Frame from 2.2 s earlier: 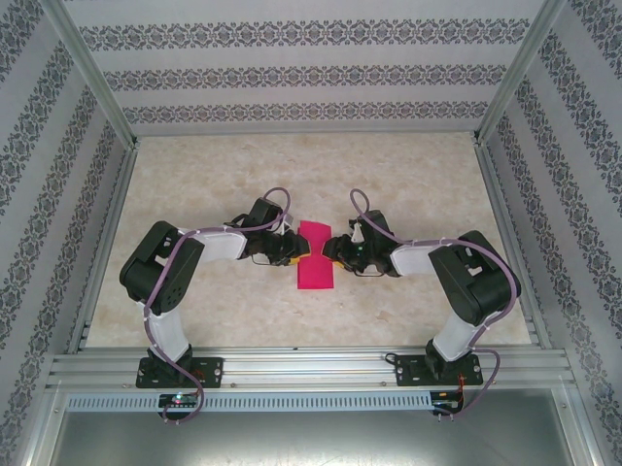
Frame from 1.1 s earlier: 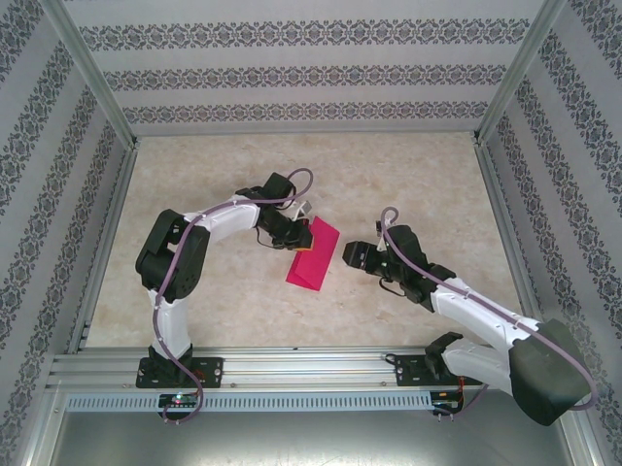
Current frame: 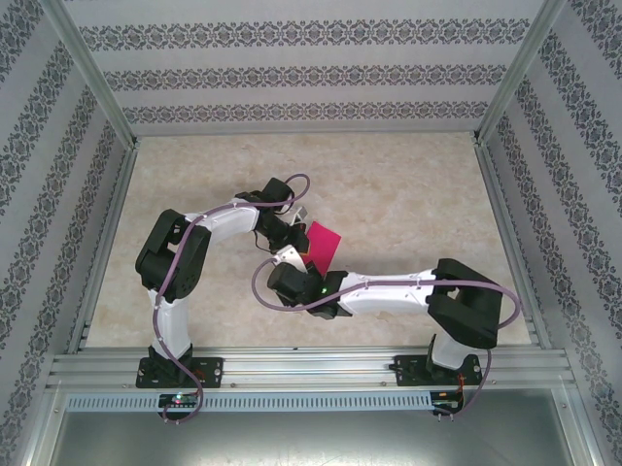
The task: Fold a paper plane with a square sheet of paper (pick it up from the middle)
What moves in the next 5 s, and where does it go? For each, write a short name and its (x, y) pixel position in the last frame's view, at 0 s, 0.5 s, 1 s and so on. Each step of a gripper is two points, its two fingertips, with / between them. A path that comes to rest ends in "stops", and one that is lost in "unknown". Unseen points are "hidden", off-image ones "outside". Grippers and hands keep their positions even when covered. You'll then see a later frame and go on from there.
robot's left gripper: (308, 254)/(308, 254) (307, 254)/(308, 254) (296, 252)/(308, 250) (276, 255)/(284, 253) (285, 270)/(298, 267) (296, 265)/(309, 258) (306, 257)/(307, 257) (307, 257)/(307, 256) (307, 257)/(308, 257) (305, 259)/(309, 258) (299, 259)/(307, 255)
robot's right gripper: (283, 284)/(303, 271) (294, 279)/(302, 274) (303, 275)/(303, 275) (313, 271)/(313, 271) (312, 271)/(312, 271) (306, 275)/(306, 275) (300, 275)/(317, 266) (286, 281)/(306, 266) (300, 275)/(304, 272) (310, 273)/(310, 273) (315, 273)/(315, 273)

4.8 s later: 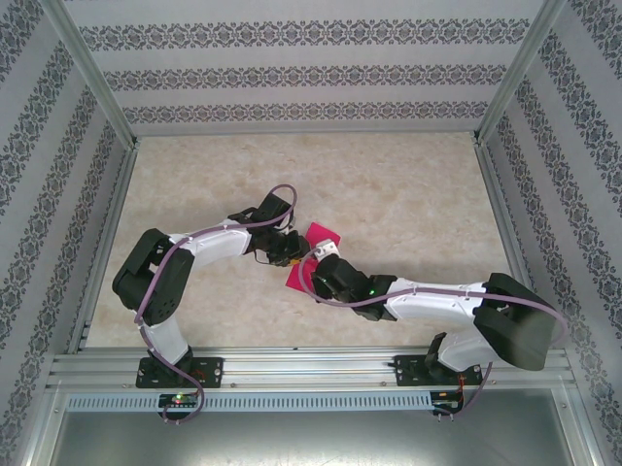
robot's left gripper: (302, 259)/(309, 256) (298, 258)/(309, 254) (307, 257)/(307, 256) (307, 257)/(307, 257) (306, 257)/(307, 257) (298, 258)/(308, 254) (288, 252)/(299, 248) (289, 262)/(305, 255) (304, 263)/(313, 257) (311, 256)/(312, 256) (312, 255)/(313, 255)
robot's right gripper: (316, 273)/(316, 273) (313, 275)/(313, 275) (307, 278)/(314, 275) (284, 279)/(299, 269) (298, 275)/(300, 273) (311, 273)/(311, 273) (317, 268)/(317, 268) (320, 267)/(321, 267) (320, 271)/(320, 271) (307, 280)/(319, 274) (294, 284)/(312, 272)

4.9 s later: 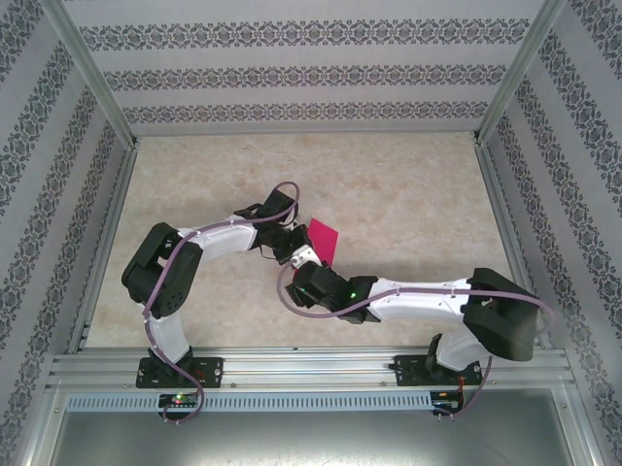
robot's left gripper: (312, 255)/(313, 255) (311, 256)/(312, 256) (287, 251)/(299, 246) (301, 276)/(304, 275) (302, 283)/(303, 283) (302, 283)/(302, 283) (302, 283)/(302, 283) (302, 283)/(302, 283) (302, 283)/(302, 283) (302, 283)/(303, 283) (305, 268)/(305, 268)
robot's right gripper: (293, 284)/(312, 271) (307, 276)/(307, 276) (315, 274)/(315, 274) (320, 267)/(320, 267) (323, 270)/(324, 270) (325, 266)/(325, 266) stops

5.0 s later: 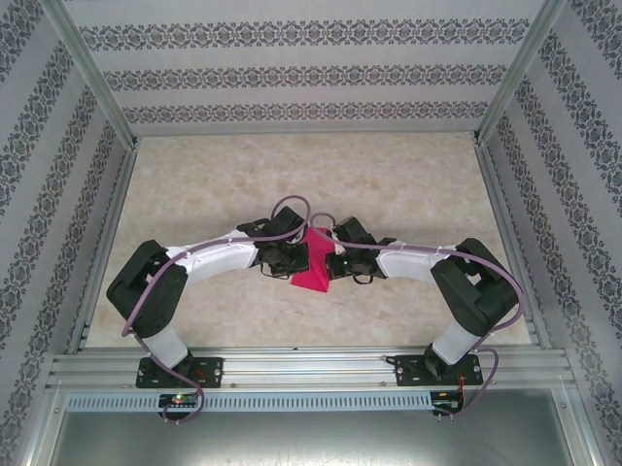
robot's left gripper: (304, 268)/(305, 268) (318, 258)/(318, 258) (314, 266)/(315, 265) stops
robot's right gripper: (330, 267)/(330, 267) (329, 266)/(330, 266) (329, 267)/(330, 266) (327, 262)/(336, 261) (320, 273)/(320, 274) (314, 278)/(314, 279) (314, 280)/(315, 280) (316, 283)/(317, 283) (319, 290)/(319, 290) (323, 292)/(323, 292) (313, 283)/(313, 283)

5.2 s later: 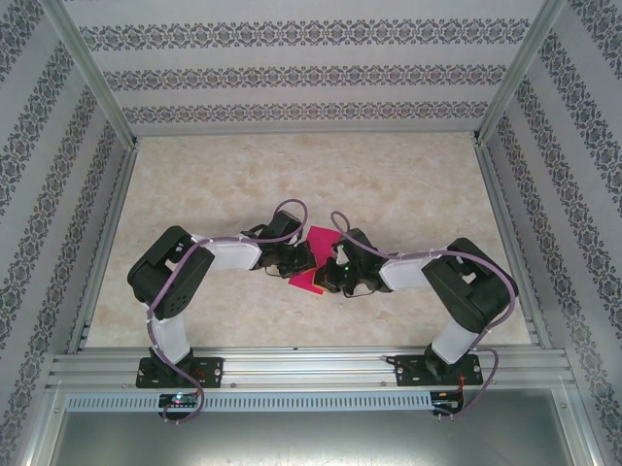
robot's left gripper: (314, 267)/(314, 267) (314, 267)/(314, 267) (313, 267)/(314, 267) (313, 268)/(313, 268) (312, 269)/(312, 268) (312, 268)/(312, 268) (312, 269)/(312, 268) (311, 268)/(311, 268) (309, 267)/(311, 266) (309, 267)/(311, 266) (301, 260)/(302, 258)

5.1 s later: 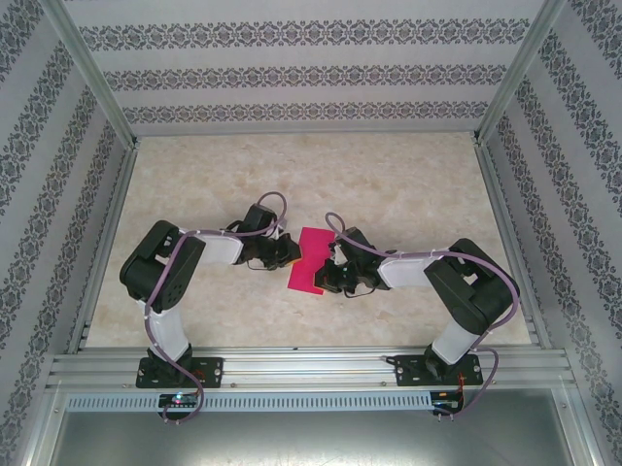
robot's right gripper: (316, 285)/(316, 285) (316, 285)/(316, 285) (316, 285)/(316, 285) (317, 284)/(317, 284) (308, 274)/(309, 274) (306, 272)/(306, 272) (305, 273)/(305, 273) (319, 288)/(319, 288) (327, 287)/(332, 290) (322, 272)/(331, 277) (323, 272)/(330, 276)

